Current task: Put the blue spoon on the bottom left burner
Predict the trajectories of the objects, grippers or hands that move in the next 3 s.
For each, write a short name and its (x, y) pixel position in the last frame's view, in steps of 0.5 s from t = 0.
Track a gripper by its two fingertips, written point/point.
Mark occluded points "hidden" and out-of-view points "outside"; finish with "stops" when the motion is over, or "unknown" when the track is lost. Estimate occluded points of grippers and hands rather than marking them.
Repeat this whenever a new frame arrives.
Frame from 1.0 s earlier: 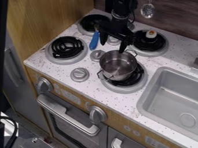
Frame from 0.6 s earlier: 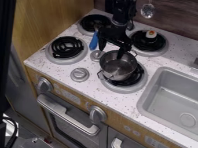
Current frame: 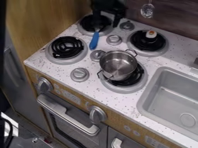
blue-handled spoon: (95, 37) (95, 37) (95, 37) (95, 33) (95, 29) (83, 32) (70, 36)
black robot gripper: (96, 22)/(114, 27) (93, 40)/(110, 44) (87, 44)/(103, 47) (89, 38)/(100, 40) (91, 32)/(98, 34) (79, 36)/(85, 38) (67, 41)/(73, 43)

